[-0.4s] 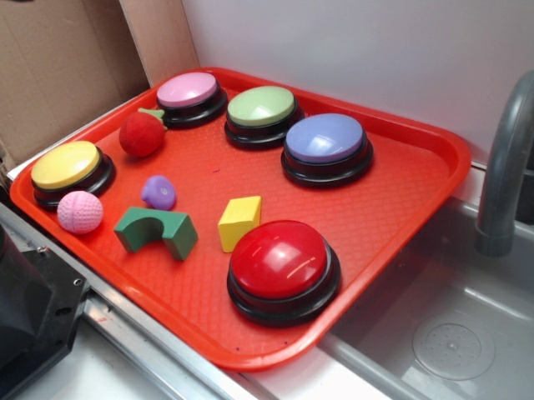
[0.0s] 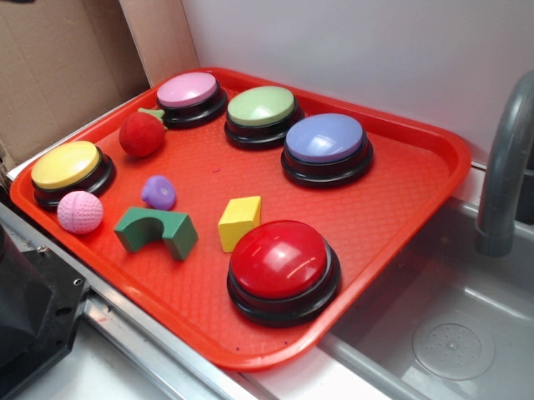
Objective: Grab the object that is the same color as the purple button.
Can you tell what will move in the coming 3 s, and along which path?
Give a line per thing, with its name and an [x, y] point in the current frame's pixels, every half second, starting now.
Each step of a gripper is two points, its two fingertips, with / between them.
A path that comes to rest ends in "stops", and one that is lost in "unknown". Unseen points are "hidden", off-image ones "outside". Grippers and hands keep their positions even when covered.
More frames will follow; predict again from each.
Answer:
small purple rubber duck: [159, 193] [159, 193] [159, 193] [159, 193] [159, 193] [156, 182] [153, 148]
robot's right gripper: outside/[17, 3] [21, 43]/[74, 36] [93, 140]/[153, 130] [136, 187]/[191, 182] [146, 198]/[193, 196] [151, 195]/[185, 193] [155, 101]/[189, 99]

